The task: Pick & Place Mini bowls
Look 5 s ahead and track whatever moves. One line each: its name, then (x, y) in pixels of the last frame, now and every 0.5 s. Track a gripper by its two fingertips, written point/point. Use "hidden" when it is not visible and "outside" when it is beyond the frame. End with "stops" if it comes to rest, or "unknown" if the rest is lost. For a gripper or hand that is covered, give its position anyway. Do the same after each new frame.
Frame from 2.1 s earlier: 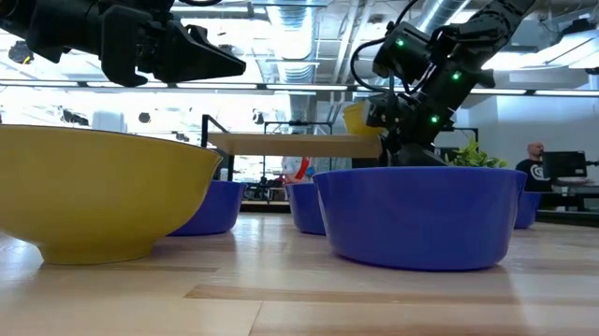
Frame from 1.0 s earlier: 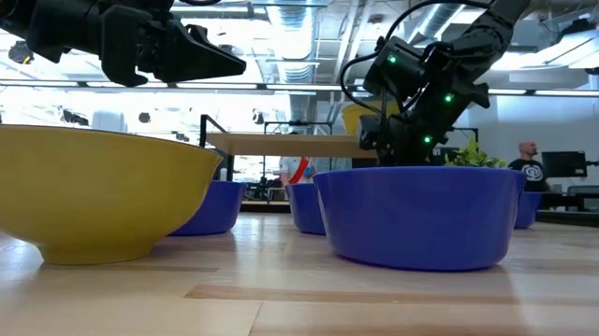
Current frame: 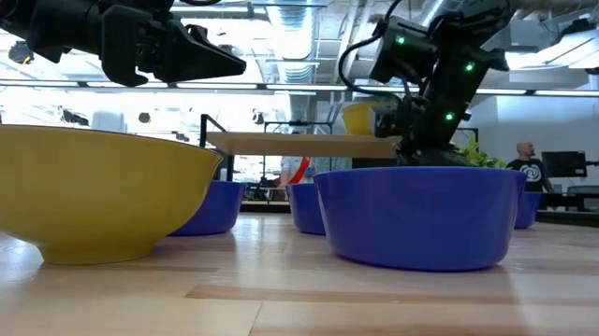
yellow mini bowl: hidden (395, 193) (407, 172) (408, 119) (398, 108) (389, 97) (379, 87) (374, 100) (371, 110) stops
robot's left gripper: (247, 71)/(243, 73) (247, 71)/(243, 73) (247, 71)/(243, 73) (247, 71)/(243, 73) (247, 73)/(243, 74) (241, 67)/(236, 65) (234, 60)/(228, 55) (233, 79)/(227, 74) stops
robot's right gripper: (397, 200)/(397, 200) (409, 179)/(409, 179) (423, 158)/(423, 158) (430, 103)/(430, 103) (400, 36)/(400, 36) (392, 57)/(392, 57) (385, 80)/(385, 80) (375, 100)/(375, 100) (378, 100)/(378, 100) (379, 101)/(378, 99) (378, 98)/(376, 93)

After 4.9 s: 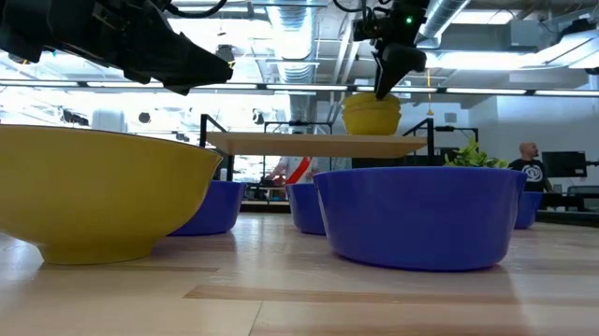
robot's left gripper: (233, 79)/(227, 74) (233, 80)/(227, 74) (221, 86)/(213, 80) (218, 88)/(209, 82) (159, 38)/(132, 24) (204, 83)/(177, 75) (125, 44)/(87, 27) (156, 133)/(130, 133) (158, 130)/(133, 130) (151, 128)/(124, 128) (152, 132)/(126, 134)
robot's right gripper: (378, 99)/(376, 95) (383, 74)/(382, 68) (381, 49)/(381, 50) (391, 76)/(390, 81) (405, 94)/(399, 99) (407, 96)/(397, 101) (445, 83)/(428, 89) (453, 92)/(434, 95) stops

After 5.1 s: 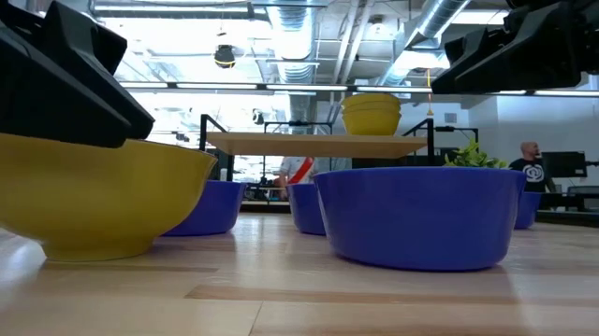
yellow mini bowl with patterned interior: (95, 191) (97, 191) (104, 192) (113, 192) (129, 181) (146, 152) (203, 135) (272, 73) (294, 97) (299, 109) (302, 105)
robot's left gripper: (152, 133)/(126, 135) (143, 156)/(119, 161) (152, 171)/(133, 177) (155, 187)/(140, 193) (151, 183)/(144, 186) (152, 156)/(147, 156) (220, 112)/(216, 111) (296, 64)/(295, 66) (329, 91)/(331, 92) stops
robot's right gripper: (452, 89)/(432, 91) (453, 90)/(433, 92) (453, 90)/(433, 92) (453, 90)/(433, 92) (453, 89)/(433, 92) (451, 86)/(433, 92) (447, 77)/(430, 87) (442, 29)/(424, 46) (356, 42)/(352, 54) (332, 64)/(332, 72) (321, 80)/(324, 85)

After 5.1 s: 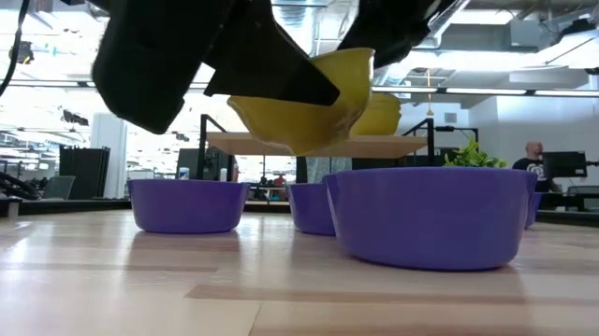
yellow mini bowl with patterned interior: (302, 104) (304, 98) (305, 96) (306, 98) (308, 103) (312, 110) (329, 132) (334, 133) (329, 75) (343, 50) (366, 69)
purple plastic bowl: (430, 217) (430, 217) (430, 217) (430, 217) (430, 217) (430, 217) (427, 198) (462, 208) (487, 223) stops
robot's left gripper: (330, 92)/(331, 95) (330, 88)/(331, 91) (331, 90)/(332, 93) (332, 91)/(333, 94) (336, 86)/(337, 89) (337, 86)/(338, 89) (340, 87)/(342, 90) (342, 85)/(344, 88) outside (240, 58)/(240, 57) (242, 70)/(243, 69)
robot's right gripper: (326, 79)/(330, 84) (333, 74)/(335, 83) (326, 62)/(328, 73) (336, 66)/(338, 79) (327, 104)/(332, 113) (328, 108)/(329, 112) (331, 113)/(331, 113) (333, 114)/(333, 114) (325, 49)/(325, 49) (348, 17)/(348, 17) (387, 60)/(387, 60)

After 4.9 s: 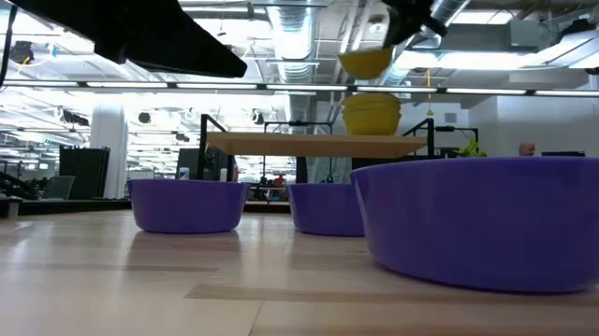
yellow mini bowl with patterned interior: (366, 63) (369, 95) (370, 104) stops
robot's left gripper: (243, 73)/(244, 72) (242, 70)/(242, 68) (243, 68)/(243, 67) (243, 68)/(243, 67) (243, 69)/(243, 68) (243, 69)/(243, 68) (243, 69)/(243, 68) (243, 69)/(243, 68) (242, 72)/(242, 71) (237, 73)/(236, 71) (237, 152)/(234, 152)
robot's right gripper: (383, 51)/(383, 51) (386, 85)/(386, 85) (389, 98)/(389, 98) (390, 102)/(391, 102) (389, 101)/(393, 103) (390, 100)/(395, 102) (392, 107)/(396, 108) (395, 101)/(399, 102) (402, 60)/(406, 61) (395, 10)/(396, 15) (434, 26)/(431, 32)

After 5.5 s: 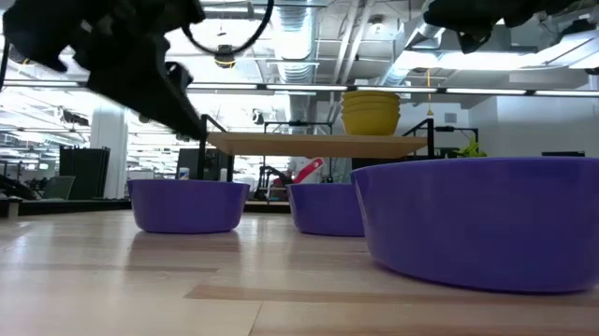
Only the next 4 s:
purple plastic bowl: (188, 205) (186, 192) (189, 189) (191, 200) (191, 205) (192, 205) (195, 205) (197, 205) (203, 198)
robot's left gripper: (206, 141)/(198, 139) (201, 182)/(194, 183) (194, 206)/(187, 207) (213, 180)/(206, 182) (191, 167)/(179, 170) (195, 183)/(185, 186) (189, 201)/(180, 204) (181, 208)/(179, 209) (186, 201)/(185, 201)
robot's right gripper: (428, 14)/(424, 20) (413, 21)/(410, 26) (413, 20)/(410, 25) (413, 19)/(410, 24) stops

